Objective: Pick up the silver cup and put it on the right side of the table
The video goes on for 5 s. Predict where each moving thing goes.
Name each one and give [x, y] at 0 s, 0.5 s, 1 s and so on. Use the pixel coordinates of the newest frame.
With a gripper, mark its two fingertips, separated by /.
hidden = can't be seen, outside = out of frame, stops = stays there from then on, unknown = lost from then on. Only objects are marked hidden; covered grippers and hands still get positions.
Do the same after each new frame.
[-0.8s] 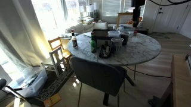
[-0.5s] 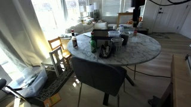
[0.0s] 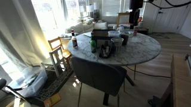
silver cup: [117, 45] [117, 45] [117, 45] [116, 45] [115, 43] [112, 32] [108, 17] [119, 10] [137, 8] [145, 18] [144, 27]
gripper: [135, 26]/[132, 29] [130, 32]/[124, 35] [126, 38]/[120, 40] [122, 41]/[119, 42] [120, 40]/[119, 40] [116, 26]/[115, 26] [112, 13]/[111, 13] [124, 6]/[124, 5] [144, 3]/[143, 3] [152, 16]/[152, 16] [150, 25]/[150, 25]

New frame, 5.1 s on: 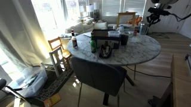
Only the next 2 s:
silver cup: [144, 29] [141, 31] [139, 33] stops
gripper: [149, 27]/[149, 27] [145, 32]/[145, 32] [141, 30]/[137, 29] [143, 24]/[134, 23] [143, 20]/[136, 19]

